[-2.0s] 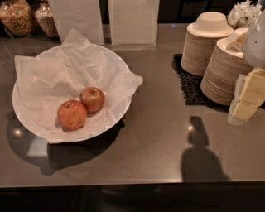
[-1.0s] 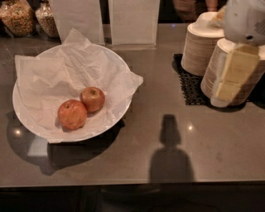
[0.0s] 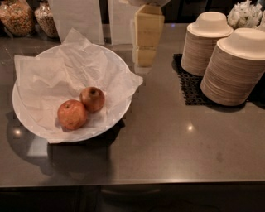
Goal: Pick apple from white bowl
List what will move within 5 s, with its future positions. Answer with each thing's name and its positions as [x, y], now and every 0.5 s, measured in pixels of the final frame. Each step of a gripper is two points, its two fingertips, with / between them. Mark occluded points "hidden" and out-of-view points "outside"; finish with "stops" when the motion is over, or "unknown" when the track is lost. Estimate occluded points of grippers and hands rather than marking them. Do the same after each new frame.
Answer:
robot gripper with yellow fingers: [142, 72]/[123, 1] [130, 75]/[110, 5] [118, 78]/[97, 9] [90, 92]/[64, 18] [80, 101]/[54, 28] [85, 110]/[63, 39] [95, 114]/[81, 44] [93, 113]/[76, 45] [87, 116]/[66, 49] [91, 119]/[74, 52] [104, 126]/[95, 62]

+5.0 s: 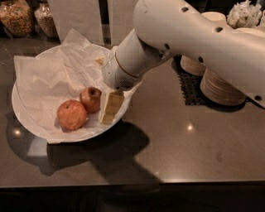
robot gripper with yellow fingers: [104, 126]/[95, 62] [103, 123]/[94, 59] [101, 122]/[94, 58] [93, 115]/[86, 52] [90, 112]/[83, 51] [89, 113]/[81, 52] [90, 114]/[78, 53] [88, 112]/[76, 59] [84, 103]/[75, 72] [84, 105]/[75, 69] [92, 116]/[77, 54]

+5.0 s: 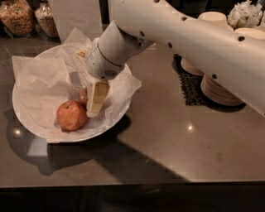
robot gripper with yellow fingers: [92, 116]/[77, 54] [86, 109]/[75, 64] [82, 101]/[75, 74] [87, 108]/[76, 64] [92, 116]/[77, 54] [88, 112]/[75, 60] [89, 113]/[75, 58] [88, 112]/[75, 59] [84, 105]/[74, 70] [85, 108]/[74, 66] [88, 111]/[77, 65]

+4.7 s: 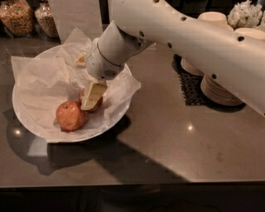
smaller red apple: [91, 99] [91, 99] [91, 99] [91, 98] [92, 96] [92, 93] [92, 93] [92, 93] [92, 93] [92, 92] [89, 87]
larger red apple: [70, 116] [70, 116] [70, 116] [71, 115] [74, 112] [75, 110] stops
white bowl: [72, 92] [72, 92] [72, 92] [73, 91] [75, 88] [76, 87] stops
white paper liner: [74, 87] [74, 87] [74, 87] [74, 87] [76, 86] [78, 86] [78, 90] [78, 90] [78, 90] [79, 89] [81, 86]
robot gripper with yellow fingers: [86, 109]/[74, 65] [89, 112]/[79, 65] [93, 115]/[84, 65] [94, 113]/[84, 66] [94, 111]/[83, 70] [94, 109]/[86, 73] [92, 106]/[84, 78] [92, 106]/[84, 78] [92, 106]/[84, 78] [92, 105]/[84, 78] [89, 98]/[82, 71]

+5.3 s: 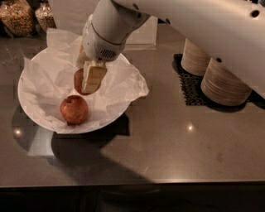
smaller red apple: [87, 82] [92, 87] [96, 96] [99, 101] stops
robot gripper with yellow fingers: [87, 91]/[80, 65] [92, 86]/[86, 70] [93, 83]/[90, 78] [96, 85]/[93, 80] [95, 90]/[93, 76] [97, 100]/[93, 66] [102, 112]/[98, 48] [95, 114]/[90, 46] [91, 113]/[90, 45] [94, 108]/[93, 42] [89, 108]/[88, 44]

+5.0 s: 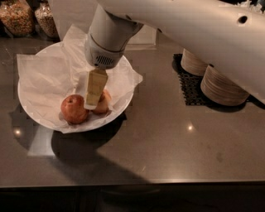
smaller red apple: [99, 101] [99, 101] [99, 101] [99, 101] [99, 101] [99, 101] [99, 101] [95, 94] [94, 92] stops
white paper liner: [77, 82] [77, 82] [77, 82] [77, 82] [77, 82] [74, 82] [73, 82] [71, 79] stops
robot gripper with yellow fingers: [89, 108]/[88, 44] [92, 109]/[90, 45] [97, 111]/[93, 47] [101, 110]/[94, 48] [104, 108]/[97, 50] [102, 111]/[92, 53] [98, 108]/[88, 60] [95, 99]/[89, 70] [94, 96]/[89, 74] stops

